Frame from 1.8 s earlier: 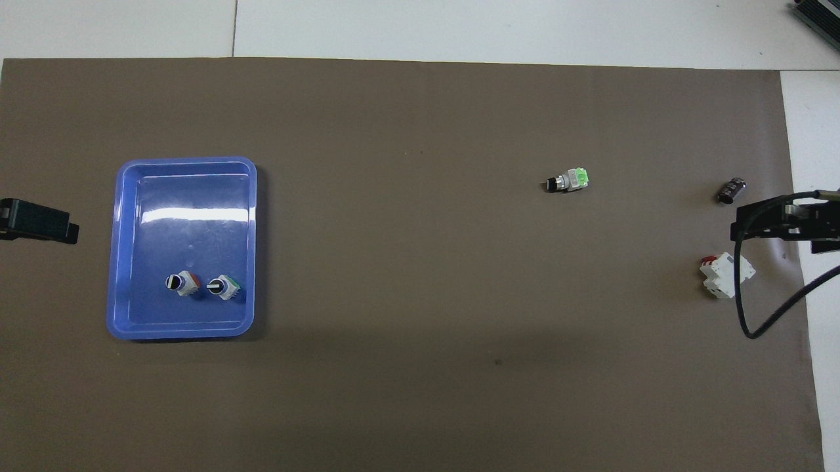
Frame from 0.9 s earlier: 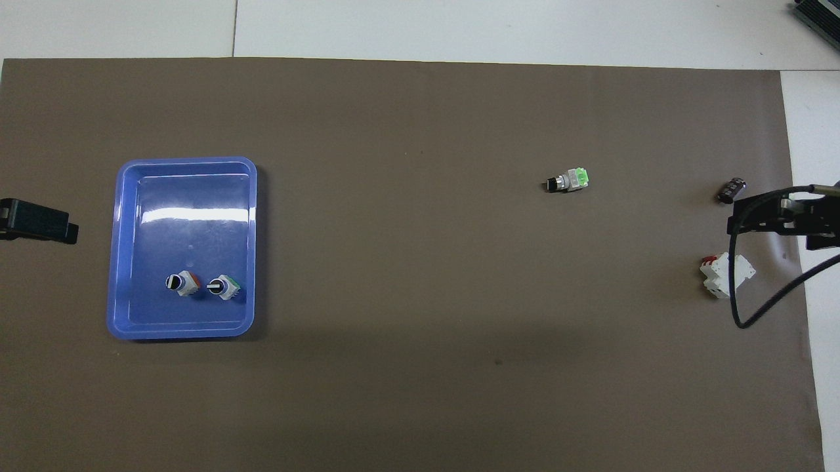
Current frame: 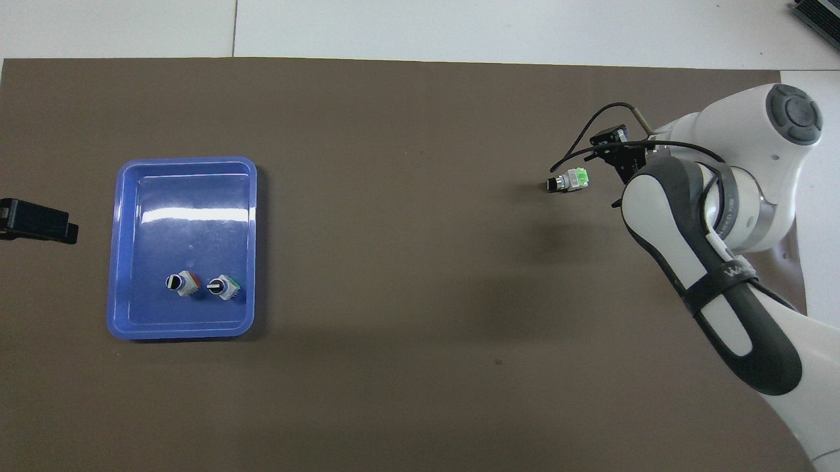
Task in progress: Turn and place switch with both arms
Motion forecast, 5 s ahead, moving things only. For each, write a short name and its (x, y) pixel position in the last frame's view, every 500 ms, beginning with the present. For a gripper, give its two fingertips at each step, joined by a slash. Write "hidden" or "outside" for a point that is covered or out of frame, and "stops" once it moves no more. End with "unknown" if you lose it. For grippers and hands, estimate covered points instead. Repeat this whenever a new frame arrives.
green and white rotary switch: (568, 181) (568, 181) (567, 181) (557, 180) (542, 176) (480, 166) (387, 171) (324, 192) (296, 203) stops
robot's left gripper: (68, 233)/outside (68, 233)/outside (68, 233)/outside (88, 238)/(11, 234) (111, 237)/(35, 231) (145, 198)/(89, 225) (178, 119)/(160, 197) (181, 114)/(199, 194) (207, 159)/(236, 211) (241, 195)/(253, 216) (251, 201)/(261, 216)
robot's right gripper: (613, 201)/(587, 159) (591, 196)/(570, 156) (579, 196)/(561, 156) (567, 190)/(556, 171) (533, 187)/(525, 166) (454, 177)/(450, 150) (381, 191)/(377, 161) (316, 216)/(312, 184) (284, 228)/(281, 195) (286, 226)/(284, 193) (285, 221)/(283, 188)

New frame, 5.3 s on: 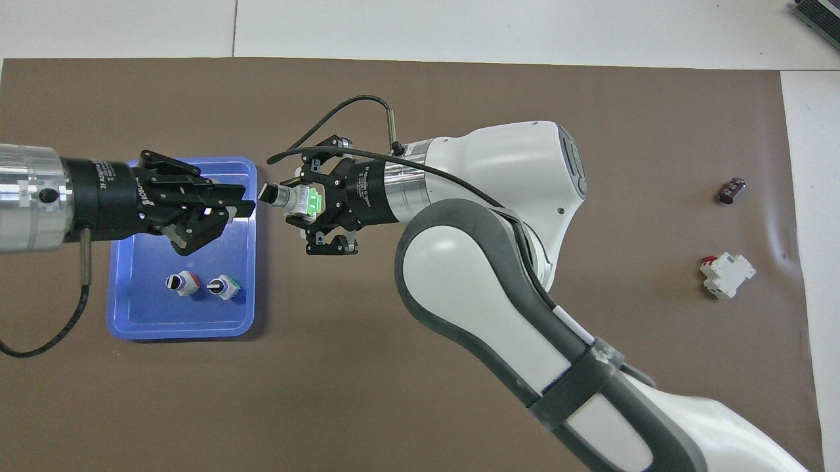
green and white rotary switch: (293, 198) (297, 196) (299, 194) (299, 195) (299, 195) (299, 195) (302, 199) (301, 210) (297, 217) (291, 219) (287, 219)
robot's left gripper: (240, 192)/(249, 206) (250, 180)/(259, 192) (256, 175)/(265, 190) (267, 183)/(276, 200) (270, 185)/(277, 203) (271, 187)/(274, 193) (274, 193)/(275, 201) (276, 206)/(274, 214) (274, 213)/(270, 218) (265, 217)/(259, 219) (261, 217)/(255, 217)
robot's right gripper: (285, 221)/(284, 187) (289, 218)/(288, 185) (289, 218)/(287, 185) (289, 218)/(287, 185) (290, 217)/(288, 184) (291, 216)/(290, 182) (291, 220)/(289, 188) (291, 230)/(288, 199) (289, 236)/(287, 205) stops

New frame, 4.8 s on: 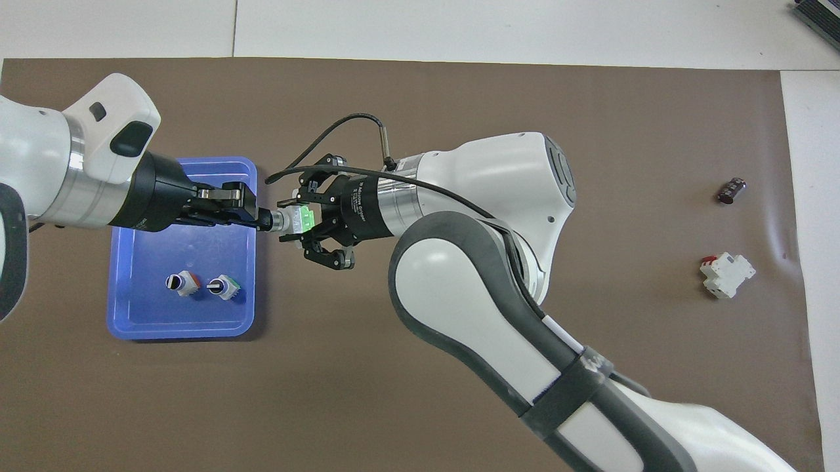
green and white rotary switch: (289, 220) (285, 218) (246, 222) (216, 223) (203, 218) (213, 217) (215, 231) stops
robot's left gripper: (264, 218)/(258, 219) (259, 216)/(253, 216) (235, 220)/(230, 218) (191, 220)/(186, 217) (186, 214)/(181, 210) (202, 213)/(197, 209) (203, 229)/(198, 224) (202, 241)/(167, 205) (179, 251)/(122, 229) (151, 213)/(86, 203) (104, 213)/(32, 206)
robot's right gripper: (284, 237)/(282, 207) (281, 235)/(279, 205) (287, 231)/(286, 190) (337, 232)/(334, 164) (494, 219)/(465, 164) (650, 198)/(596, 173) (788, 206)/(719, 192) (808, 229)/(734, 214) (804, 231)/(730, 217) (803, 229)/(729, 218) (803, 230)/(728, 223)

